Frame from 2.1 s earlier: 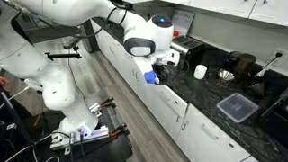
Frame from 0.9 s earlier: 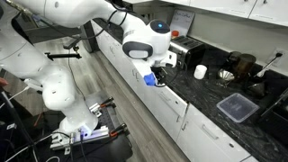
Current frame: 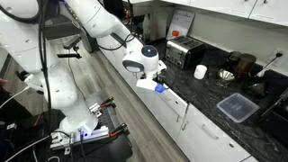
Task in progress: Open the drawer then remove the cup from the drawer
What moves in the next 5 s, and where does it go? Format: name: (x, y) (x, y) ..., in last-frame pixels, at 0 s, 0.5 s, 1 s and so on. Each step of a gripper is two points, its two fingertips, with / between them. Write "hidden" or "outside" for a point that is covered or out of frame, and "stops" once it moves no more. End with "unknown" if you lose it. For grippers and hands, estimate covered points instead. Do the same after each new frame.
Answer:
gripper: (159, 87)/(147, 85) (160, 88)/(148, 87) (160, 86)/(148, 86) (158, 81)/(147, 84) (158, 86)/(149, 92) (161, 86)/(153, 92) (162, 85)/(154, 91) stops

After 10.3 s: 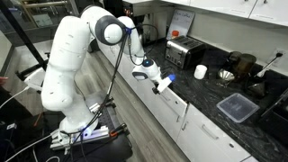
white wooden drawer: (176, 97) (173, 98) (169, 99) (167, 100) (163, 101) (160, 102) stops
white cup: hidden (174, 89) (170, 91) (168, 92) (164, 94) (161, 96) stops
gripper: (166, 86)/(160, 94) (163, 91)/(156, 98) (159, 93)/(151, 100) (156, 94)/(147, 101) (149, 94)/(140, 100) (143, 95)/(133, 99) (145, 92)/(136, 96) (147, 83)/(140, 88) (157, 80)/(148, 86) (165, 83)/(154, 87) (164, 88)/(152, 87)

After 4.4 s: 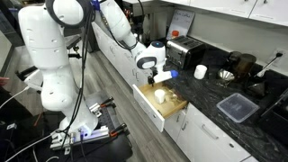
gripper: (163, 82)/(153, 86) (165, 88)/(154, 88) (160, 84)/(149, 82) (159, 87)/(150, 83) (159, 88)/(149, 85) (159, 88)/(149, 85) (159, 89)/(149, 86) (160, 92)/(150, 89) (160, 95)/(150, 92) (159, 97)/(150, 94) (156, 97)/(152, 96)

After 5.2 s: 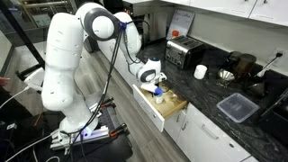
white cup: (158, 97) (158, 97) (159, 96) (160, 93) (163, 89) (165, 86) (166, 84) (169, 79) (172, 76) (176, 74) (179, 74)
gripper: (155, 97)/(153, 96) (155, 97)/(154, 96) (155, 96)/(154, 95) (156, 92)/(155, 92) (159, 89)/(158, 89) (161, 86)/(160, 86) (162, 83)/(161, 83) (165, 79)/(164, 78) (168, 74)/(167, 74) (172, 72)/(171, 72) (176, 74)/(175, 74)

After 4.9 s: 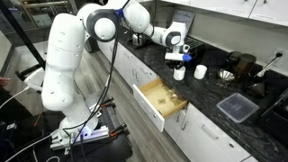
gripper: (175, 73)/(174, 73) (177, 76)/(176, 76) (179, 76)/(178, 76) (182, 75)/(177, 75) (186, 73)/(175, 73) (186, 68)/(175, 67) (185, 61)/(173, 60) (176, 60)/(165, 58) (167, 66)/(156, 64) (161, 77)/(151, 75) (155, 87)/(145, 82)

